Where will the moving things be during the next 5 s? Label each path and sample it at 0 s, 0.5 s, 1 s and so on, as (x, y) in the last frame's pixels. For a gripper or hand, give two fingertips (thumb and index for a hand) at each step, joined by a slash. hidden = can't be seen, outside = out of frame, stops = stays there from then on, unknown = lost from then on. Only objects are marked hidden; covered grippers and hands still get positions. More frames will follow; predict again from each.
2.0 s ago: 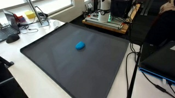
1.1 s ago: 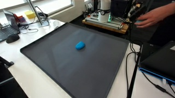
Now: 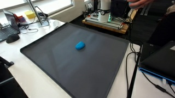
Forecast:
teal spoon with black handle: (131, 3) (129, 4) (125, 4) (118, 6) (112, 8) (98, 15) (85, 23) (80, 26) (80, 34) (80, 37) (80, 36)
human hand: (131, 0)/(127, 1) (129, 0)/(125, 2) (124, 1)/(120, 2) (125, 7)/(120, 12) (133, 9)/(130, 14) (130, 2)/(127, 10) outside outside outside outside outside
gripper: outside outside outside outside outside (94, 4)/(102, 3) (75, 14)/(81, 16) (75, 15)/(81, 17) (78, 25)/(83, 27) (80, 29)/(84, 32) (81, 27)/(86, 31)

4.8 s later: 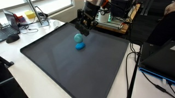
teal spoon with black handle: (79, 36) (81, 36) (82, 38) (80, 37) (77, 38) (74, 37) (72, 37) (71, 38) (71, 39) (69, 37) (68, 33)
gripper: (80, 28)/(85, 32) (83, 27)/(88, 32) (85, 31)/(89, 36) (79, 30)/(84, 33) (73, 30)/(78, 32) (69, 30)/(73, 31) (64, 29)/(68, 29) (64, 32)/(68, 30) (65, 32)/(68, 31) (63, 33)/(66, 31) (64, 28)/(66, 26)

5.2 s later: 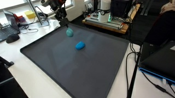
teal spoon with black handle: (69, 30) (72, 25) (78, 24) (80, 24) (80, 24) (82, 21) (88, 17) (92, 20) (88, 28) (83, 34) (80, 37)
white VR controller: hidden hidden hidden hidden hidden hidden hidden hidden (165, 7) (158, 8) hidden
gripper: (65, 25)/(67, 23) (68, 18)/(72, 17) (76, 15)/(81, 15) (80, 15)/(85, 16) (79, 15)/(84, 16) (80, 12)/(86, 14) (90, 2)/(96, 5) (94, 8)/(100, 10) (86, 19)/(93, 20) (79, 27)/(86, 27) (75, 31)/(81, 31)

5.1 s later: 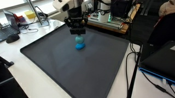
teal spoon with black handle: (79, 38) (81, 37) (82, 39) (82, 41) (81, 43) (81, 44) (80, 45) (79, 46) (78, 47) (77, 46) (77, 44)
white VR controller: hidden hidden hidden (171, 2) (162, 5) (155, 7) (149, 7) (143, 8) (143, 5) (145, 2) hidden
human hand: outside outside outside (170, 2)/(166, 5) (163, 5)/(154, 10) (157, 6)/(148, 12) (150, 6)/(143, 12) (144, 6)/(138, 12) (144, 3)/(138, 10) (145, 1)/(140, 5) outside
gripper: (75, 31)/(81, 31) (77, 31)/(83, 31) (79, 34)/(85, 34) (78, 37)/(84, 38) (78, 40)/(83, 41) (76, 41)/(82, 42) (74, 43)/(80, 44) (73, 44)/(78, 45) (71, 45)/(76, 46) (71, 44)/(76, 45) (71, 40)/(76, 41)

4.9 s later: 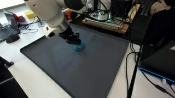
blue play dough: (79, 46) (76, 44) (73, 43) stops
teal spoon with black handle: (78, 45) (74, 42) (71, 39) (70, 38) (68, 38) (65, 37) (64, 34) (65, 31) (68, 29) (71, 26) (75, 30)
gripper: (71, 41)/(77, 42) (68, 38)/(73, 38) (65, 35)/(70, 35) (64, 33)/(68, 33) (62, 31)/(67, 31) (59, 30)/(64, 30) (58, 27)/(63, 28) (64, 20)/(69, 23) (70, 17)/(76, 20) (71, 16)/(76, 20) (78, 18)/(83, 22)

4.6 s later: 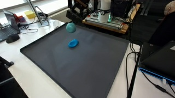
teal spoon with black handle: (72, 26) (76, 32) (79, 38) (79, 42) (76, 46) (74, 46) (73, 46) (71, 46) (68, 44) (66, 43) (66, 42)
gripper: (72, 16)/(77, 20) (79, 19)/(85, 24) (84, 32)/(88, 35) (83, 40)/(87, 43) (79, 44)/(84, 46) (74, 44)/(79, 45) (70, 43)/(75, 44) (67, 41)/(72, 42) (62, 39)/(68, 40) (60, 37)/(65, 38) (59, 36)/(63, 37)

